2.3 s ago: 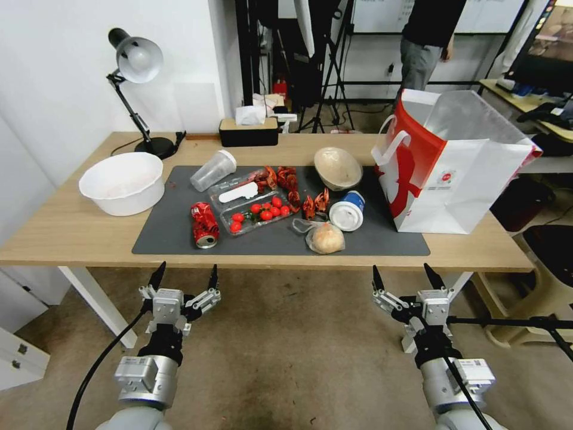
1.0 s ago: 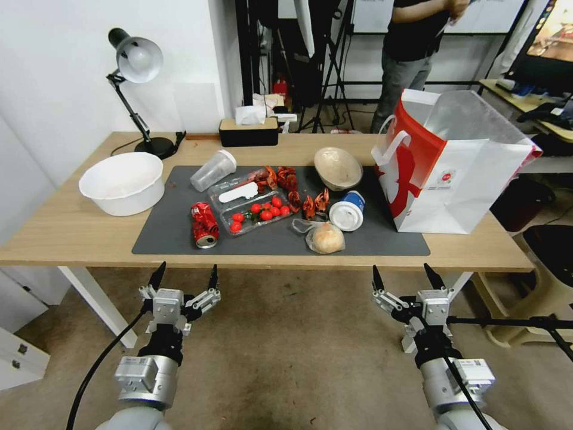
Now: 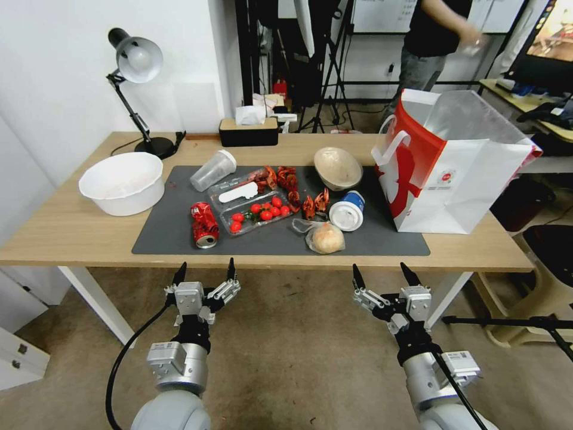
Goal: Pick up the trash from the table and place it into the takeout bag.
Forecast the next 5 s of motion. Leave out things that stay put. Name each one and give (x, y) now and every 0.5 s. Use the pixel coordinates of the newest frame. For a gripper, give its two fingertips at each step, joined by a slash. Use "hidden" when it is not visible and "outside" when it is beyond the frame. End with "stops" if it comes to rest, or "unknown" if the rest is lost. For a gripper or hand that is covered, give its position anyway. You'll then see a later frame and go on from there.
bun in clear plastic bag: (324, 237) (324, 237) (324, 237) (324, 237) (324, 237) (324, 235) (336, 213) (395, 137) (457, 84) hidden hidden
robot's right gripper: (401, 262)/(356, 264) (393, 252)/(349, 257) (383, 226)/(340, 234) (361, 229)/(323, 236) (346, 233)/(311, 239) (340, 235)/(317, 238) (341, 221)/(336, 222) (400, 144)/(397, 145) (455, 93)/(451, 92) (483, 110)/(462, 106) (496, 119)/(451, 111)

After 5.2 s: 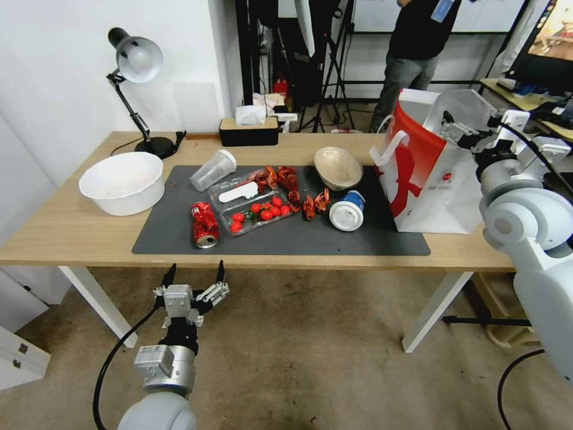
robot's right gripper: (491, 118)/(446, 110) (476, 109)/(427, 106) (454, 168)/(406, 169) (440, 223)/(393, 223) (419, 264)/(377, 264) (400, 235)/(359, 238) (369, 210)/(330, 212) (369, 204)/(330, 203) (371, 211)/(333, 207) (369, 213)/(332, 209) (369, 215)/(333, 210)

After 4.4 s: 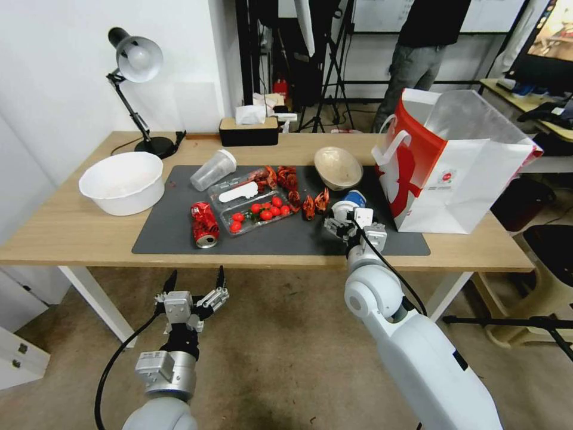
blue paper cup with white lid: (348, 211) (351, 211) (354, 198) (356, 185) (411, 129) (464, 88) hidden hidden hidden hidden hidden
robot's right gripper: (369, 213)/(332, 208) (369, 214)/(333, 209) (366, 216)/(339, 212) (365, 192)/(340, 189) (407, 109)/(377, 107) (480, 98)/(446, 93) (490, 112)/(445, 105) (493, 105)/(444, 97) (443, 141)/(397, 139) (419, 211)/(375, 213) (411, 254)/(370, 256)

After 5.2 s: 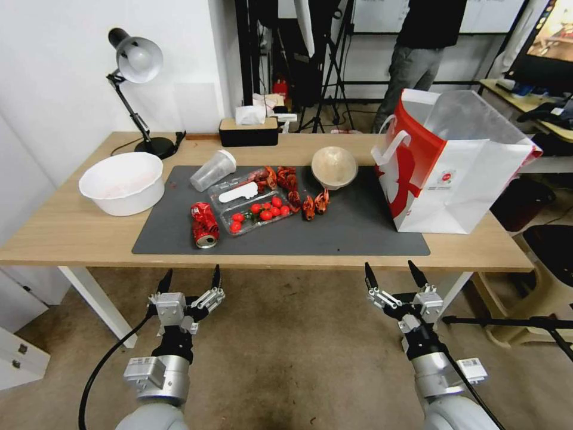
robot's right gripper: (409, 261)/(368, 263) (407, 262)/(366, 265) (393, 247)/(355, 246) (379, 228)/(344, 222) (361, 214)/(336, 197) (356, 205)/(335, 182) (357, 203)/(335, 180) (358, 197)/(336, 173) (357, 190)/(337, 166) (352, 187)/(332, 163) (351, 189)/(332, 165)

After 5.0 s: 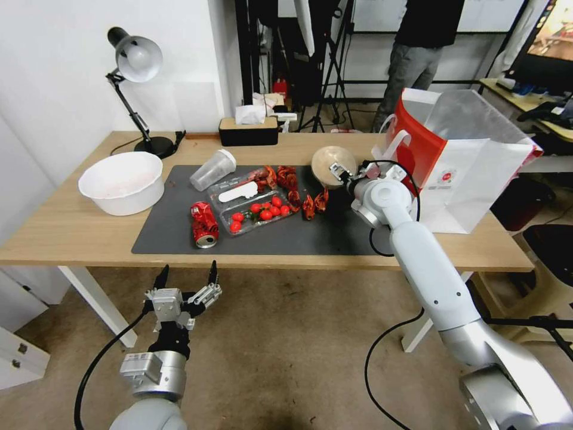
beige paper bowl: (334, 168) (334, 168) (336, 155) (338, 142) (390, 95) (443, 47) hidden hidden hidden hidden hidden
robot's right gripper: (351, 189)/(332, 165) (345, 184)/(336, 174) (347, 178)/(347, 177) (356, 153)/(356, 153) (374, 114)/(374, 114) (480, 65)/(479, 65) (499, 85)/(488, 84) (506, 92)/(468, 86) (502, 96)/(449, 87) (486, 102)/(436, 92) (436, 139)/(392, 135)

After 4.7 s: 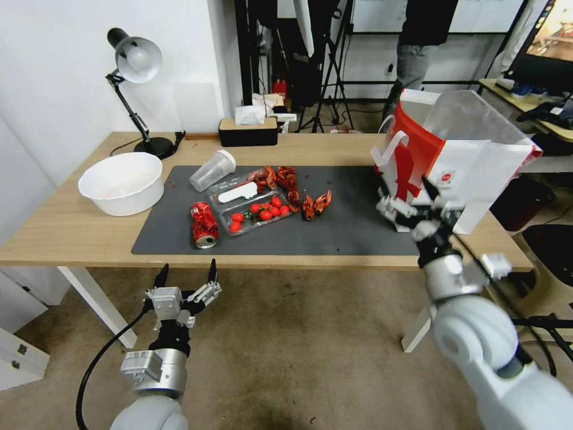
crushed red soda can: (204, 225) (204, 225) (204, 225) (204, 225) (204, 225) (204, 225) (204, 225) (204, 225) (197, 224) (207, 190) (223, 147)
robot's left gripper: (169, 265)/(214, 260) (170, 265)/(214, 260) (170, 265)/(214, 260) (168, 264)/(212, 260) (167, 253)/(210, 250) (165, 222)/(205, 220) (182, 228)/(218, 225) (184, 236)/(218, 230) (190, 236)/(214, 231) (192, 236)/(211, 232) (192, 220)/(210, 215)
robot's right gripper: (457, 115)/(411, 106) (422, 179)/(380, 177) (407, 257)/(369, 259) (403, 273)/(365, 273) (408, 271)/(370, 271) (405, 268)/(367, 269) (402, 270)/(363, 270) (400, 272)/(361, 273) stops

